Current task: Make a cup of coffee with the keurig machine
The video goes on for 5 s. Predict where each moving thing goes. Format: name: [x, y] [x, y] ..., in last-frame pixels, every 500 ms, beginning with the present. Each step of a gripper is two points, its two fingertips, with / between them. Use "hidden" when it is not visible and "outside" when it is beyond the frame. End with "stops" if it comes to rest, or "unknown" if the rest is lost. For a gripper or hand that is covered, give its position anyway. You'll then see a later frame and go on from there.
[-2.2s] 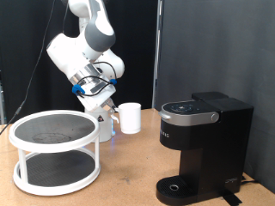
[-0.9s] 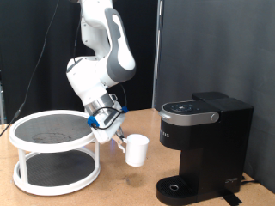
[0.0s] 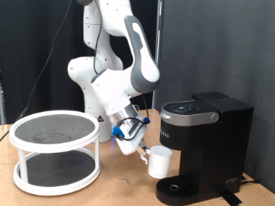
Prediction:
white mug: [159, 162] [168, 167] [171, 171] [174, 173] [173, 175] stops
gripper: [145, 152]/[145, 152] [153, 157]/[153, 157] [158, 161]/[158, 161] [159, 163]/[159, 163] [160, 164]/[160, 164] [160, 161]/[158, 167] [148, 151]/[146, 162] [143, 141]/[142, 153] [148, 123]/[152, 133] [156, 102]/[162, 110] [161, 82]/[166, 87]

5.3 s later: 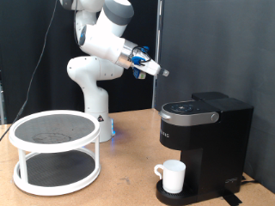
gripper: [161, 70]/[167, 75] [165, 69]/[172, 71] [168, 72]/[179, 70] [165, 70]/[179, 70] [167, 63]/[184, 65] [171, 68]/[189, 72] [172, 73]/[190, 79] [174, 79]/[187, 84] [178, 88]/[179, 89] [179, 100]/[179, 100] [180, 105]/[180, 105]

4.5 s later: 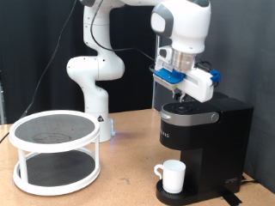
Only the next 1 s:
gripper: [179, 100]/[179, 100] [180, 105]/[180, 105] [182, 105]/[182, 105]

